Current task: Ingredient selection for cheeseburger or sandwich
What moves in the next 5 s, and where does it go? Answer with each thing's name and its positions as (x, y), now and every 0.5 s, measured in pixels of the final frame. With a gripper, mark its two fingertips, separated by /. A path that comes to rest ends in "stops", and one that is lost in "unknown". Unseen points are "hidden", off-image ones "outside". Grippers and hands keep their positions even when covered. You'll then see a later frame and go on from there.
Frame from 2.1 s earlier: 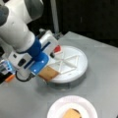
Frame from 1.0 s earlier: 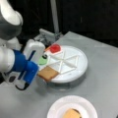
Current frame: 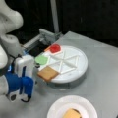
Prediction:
brown bread slice: (48, 73) (48, 73) (48, 73) (48, 73) (48, 73) (48, 73) (48, 73) (49, 73) (48, 73) (45, 74) (44, 76)
gripper: (37, 81)/(39, 66) (36, 85)/(37, 72) (40, 83)/(40, 71) (44, 81)/(44, 68) (44, 80)/(44, 68) (44, 80)/(44, 68) (45, 79)/(44, 69) (44, 75)/(44, 73) (44, 75)/(44, 74) (41, 77)/(41, 75) (40, 79)/(40, 77)

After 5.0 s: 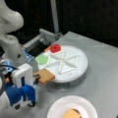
brown bread slice: (44, 76) (44, 79) (49, 85) (54, 90) (60, 95) (64, 103) (67, 108) (70, 112) (70, 114) (71, 114) (72, 114)
gripper: (40, 79)/(40, 77) (39, 82)/(40, 80) (39, 88)/(40, 85) (51, 90)/(53, 87) (56, 95)/(57, 92) (61, 103)/(62, 100) (64, 105)/(66, 102) (65, 112)/(66, 109) (66, 115)/(67, 112) (66, 114)/(67, 111) (67, 113)/(68, 110)

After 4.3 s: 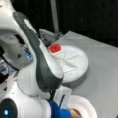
brown bread slice: (71, 115) (72, 114) (73, 113) (73, 113) (72, 113) (72, 114) (72, 114) (72, 115) (74, 111) (75, 108) (75, 108)
gripper: (66, 115)/(67, 112) (67, 114)/(68, 111) (68, 112)/(69, 109) (69, 112)/(70, 109) (69, 112)/(69, 109) (68, 113)/(68, 110) (67, 113)/(68, 110) (67, 115)/(68, 112) (66, 116)/(68, 110) outside/(70, 104) outside/(69, 104)

